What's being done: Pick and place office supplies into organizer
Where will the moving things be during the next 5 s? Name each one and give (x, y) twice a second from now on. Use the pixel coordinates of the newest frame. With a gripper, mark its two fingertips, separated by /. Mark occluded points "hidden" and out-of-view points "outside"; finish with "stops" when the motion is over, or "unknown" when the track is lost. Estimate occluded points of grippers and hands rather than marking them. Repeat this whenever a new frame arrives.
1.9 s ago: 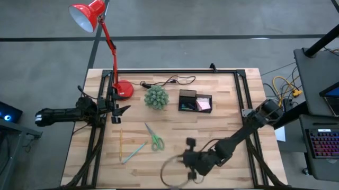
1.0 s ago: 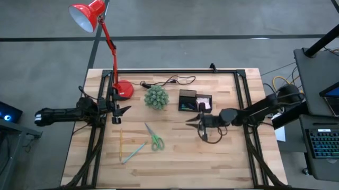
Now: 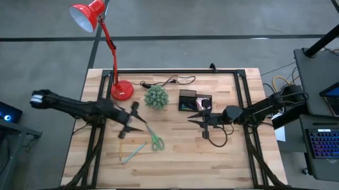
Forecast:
green-handled scissors: (155, 138) (155, 138) (155, 138) (155, 138) (155, 138) (155, 138) (159, 135) (165, 133) (171, 130) (190, 113) (187, 93)
robot's left gripper: (147, 124)/(144, 131) (160, 131)/(157, 138) (164, 137)/(161, 142) (167, 139)/(163, 144) (167, 138)/(163, 143) (164, 141)/(162, 143) (165, 141)/(165, 142) (170, 140)/(170, 140) (177, 128)/(177, 128) (190, 104)/(190, 104) (184, 80)/(184, 80)
robot's right gripper: (187, 120)/(187, 118) (191, 118)/(191, 116) (193, 117)/(193, 115) (193, 117)/(193, 115) (193, 117)/(193, 115) (193, 117)/(193, 115) (193, 117)/(193, 115) (194, 115)/(194, 114) (205, 110)/(205, 108) stops

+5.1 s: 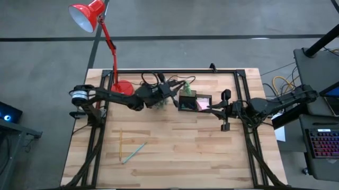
green-handled scissors: (187, 89) (188, 88) (190, 88) (190, 90) (192, 91) (193, 92) stops
robot's left gripper: (183, 79)/(183, 79) (184, 76)/(184, 76) (187, 77)/(187, 77) (188, 81)/(188, 81) (188, 81)/(190, 84) (187, 80)/(192, 86) (190, 93)/(193, 101) (169, 122)/(170, 131) (142, 135)/(146, 141) (138, 145)/(142, 150) (136, 148)/(140, 153)

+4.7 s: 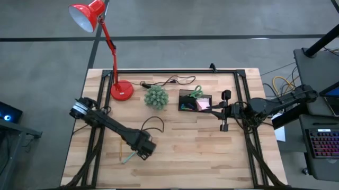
teal pen: (135, 153) (135, 153) (134, 152) hidden (166, 136) (171, 124) (179, 106) (186, 91) (186, 90) (188, 91) (190, 93)
robot's left gripper: (137, 147)/(141, 152) (137, 149)/(140, 152) (138, 150)/(138, 150) (140, 146)/(140, 146) (162, 139)/(162, 140) (180, 114)/(180, 114) (184, 91)/(184, 91) (187, 85)/(187, 85) (186, 84)/(186, 85) (185, 83)/(186, 87) (177, 104)/(178, 108)

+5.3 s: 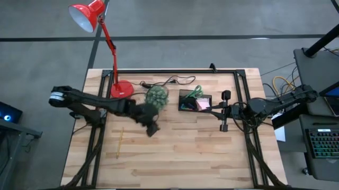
yellow pencil: (120, 143) (120, 143) (120, 143) (115, 142) (106, 140) stops
robot's left gripper: (158, 125)/(159, 128) (122, 140)/(126, 142) (117, 140)/(121, 142) (119, 140)/(123, 142) (117, 140)/(121, 142) (109, 137)/(113, 139) (110, 137)/(114, 139) (123, 139)/(127, 140) (120, 127)/(124, 129) (107, 133)/(112, 135) (107, 136)/(110, 138)

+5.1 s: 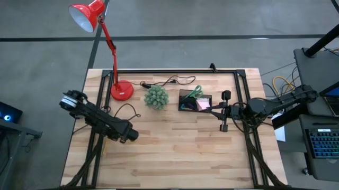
robot's left gripper: (106, 136)/(110, 138) (108, 138)/(112, 140) (109, 140)/(113, 141) (108, 141)/(111, 142) (104, 144)/(105, 145) (104, 145)/(107, 147) (103, 146)/(107, 149) (102, 150)/(104, 151) (103, 153)/(104, 153) (111, 156)/(112, 156) (111, 156)/(113, 157)

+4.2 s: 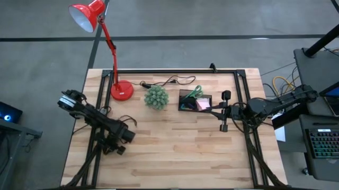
yellow pencil: (106, 142) (108, 144) (110, 145) (112, 146) (114, 147) (121, 146) (138, 142) (157, 131) (175, 110) (182, 99) (185, 90)
robot's left gripper: (107, 155)/(107, 156) (111, 156)/(112, 157) (111, 155)/(114, 157) (113, 154)/(113, 154) (114, 155)/(114, 155) (122, 154)/(122, 154) (134, 152)/(134, 153) (158, 139)/(158, 139) (179, 113)/(179, 113) (186, 92)/(186, 92) (186, 87)/(186, 87)

